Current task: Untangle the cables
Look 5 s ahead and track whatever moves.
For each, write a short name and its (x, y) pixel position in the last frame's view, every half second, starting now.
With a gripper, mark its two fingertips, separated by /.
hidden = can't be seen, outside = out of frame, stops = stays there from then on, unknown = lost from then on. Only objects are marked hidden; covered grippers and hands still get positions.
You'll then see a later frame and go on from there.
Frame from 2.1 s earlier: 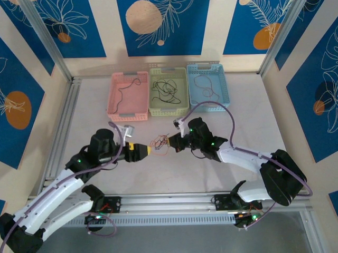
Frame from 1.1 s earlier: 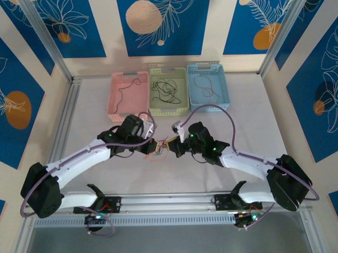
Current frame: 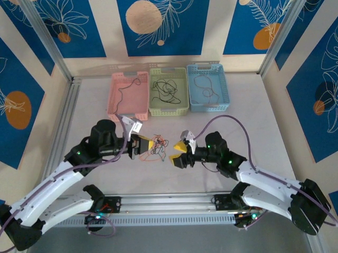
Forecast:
green cable: (159, 149) (158, 147) (156, 147) (155, 147) (164, 139) (185, 124) (186, 92) (154, 77) (139, 82) (129, 92) (124, 98)
black cable: (159, 145) (157, 144) (156, 144) (154, 143) (144, 143) (120, 145) (122, 147) (122, 151) (128, 153) (135, 153) (148, 153)
orange cable: (153, 149) (151, 148) (150, 148) (149, 147) (139, 146) (115, 146) (115, 148) (115, 152) (121, 153) (128, 153) (140, 152)
robot's left gripper: (153, 142)/(153, 142) (150, 141)/(150, 142) (149, 142)/(150, 142) (151, 143)/(151, 143) (131, 136)/(132, 136) (98, 132)/(98, 132) (114, 136)/(115, 136) (113, 141)/(113, 141) (113, 143)/(113, 143) (116, 142)/(116, 142) (142, 141)/(143, 142)
robot's right gripper: (170, 157)/(174, 147) (162, 161)/(165, 150) (160, 153)/(160, 153) (158, 157)/(158, 157) (173, 139)/(173, 139) (196, 132)/(196, 131) (193, 108)/(194, 108) (152, 83)/(152, 83) (132, 89)/(134, 90) (137, 91)/(142, 95) (169, 112)/(173, 110)

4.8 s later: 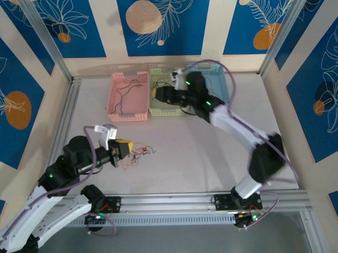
black cable: (140, 154) (156, 151) (157, 151) (158, 149) (168, 144) (179, 139) (187, 136) (220, 147) (232, 147) (216, 140) (203, 142)
orange cable: (133, 153) (148, 150) (149, 150) (147, 149) (136, 149) (125, 148) (111, 147) (92, 149) (114, 147) (123, 147) (123, 147)
robot's left gripper: (132, 142)/(133, 143) (150, 139)/(150, 139) (150, 139)/(150, 139) (150, 138)/(150, 138) (141, 138)/(141, 138) (124, 141)/(125, 141) (104, 140)/(105, 140) (85, 140)/(86, 140) (116, 136)/(116, 136) (123, 138)/(123, 138) (123, 138)/(123, 138)
robot's right gripper: (153, 93)/(158, 95) (173, 143)/(177, 135) (167, 151)/(172, 142) (169, 148)/(169, 147) (182, 131)/(182, 131) (232, 123)/(232, 123) (248, 130)/(248, 130) (255, 136)/(256, 137) (234, 131)/(234, 131) (208, 112)/(208, 112) (207, 130)/(208, 130)

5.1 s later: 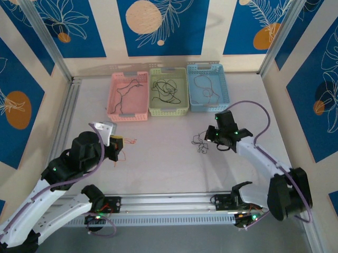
black cable: (201, 143) (201, 141) (191, 122) (180, 103) (170, 84) (168, 78) (166, 91) stops
orange cable: (123, 147) (123, 147) (123, 147) (123, 147) (124, 147) (124, 148) (126, 149) (139, 154) (145, 157) (149, 156) (153, 154)
robot's left gripper: (123, 138)/(123, 138) (123, 138)/(123, 138) (123, 138)/(123, 138) (123, 138)/(123, 138) (123, 138)/(123, 139) (123, 139)/(124, 139) (125, 140)/(126, 140) (139, 143)/(139, 143) (146, 146)/(146, 146) stops
robot's right gripper: (208, 134)/(209, 134) (202, 141)/(214, 144) (198, 143)/(205, 144) (193, 124)/(194, 124) (180, 81)/(181, 81) (170, 69)/(171, 70) (164, 81)/(175, 82) (174, 123)/(181, 114) (164, 156)/(165, 140) (156, 157)/(156, 145) (155, 150)/(155, 150)

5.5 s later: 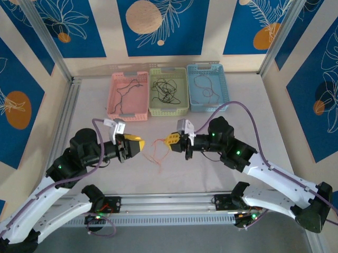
orange cable: (157, 152) (172, 128) (181, 98) (176, 112) (181, 120) (183, 122) (185, 120) (180, 126) (188, 113) (204, 89) (205, 89)
robot's left gripper: (141, 138)/(144, 141) (138, 138)/(143, 141) (142, 138)/(149, 142) (168, 127)/(174, 134) (178, 120)/(184, 129) (181, 116)/(188, 124) (183, 122)/(184, 123) (162, 137)/(162, 138) (165, 124)/(166, 124) (201, 73)/(202, 73) (198, 84)/(208, 87)
robot's right gripper: (165, 141)/(165, 141) (178, 109)/(178, 109) (188, 88)/(188, 88) (186, 96)/(186, 97) (184, 103)/(184, 103) (183, 105)/(183, 105) (189, 102)/(189, 102) (212, 97)/(212, 98) (218, 90)/(218, 90) (215, 72)/(215, 72) (208, 64)/(216, 70)

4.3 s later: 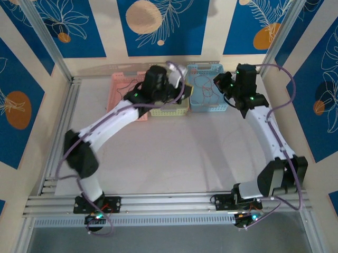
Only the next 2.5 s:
robot's left gripper: (192, 88)/(193, 88) (203, 76)/(205, 77) (194, 84)/(206, 89) (147, 104)/(163, 113) (98, 127)/(119, 128) (97, 124)/(115, 125)
robot's right gripper: (216, 79)/(216, 79) (213, 63)/(214, 63) (211, 68)/(221, 74) (218, 102)/(231, 105) (223, 124)/(236, 126) (220, 118)/(233, 119)

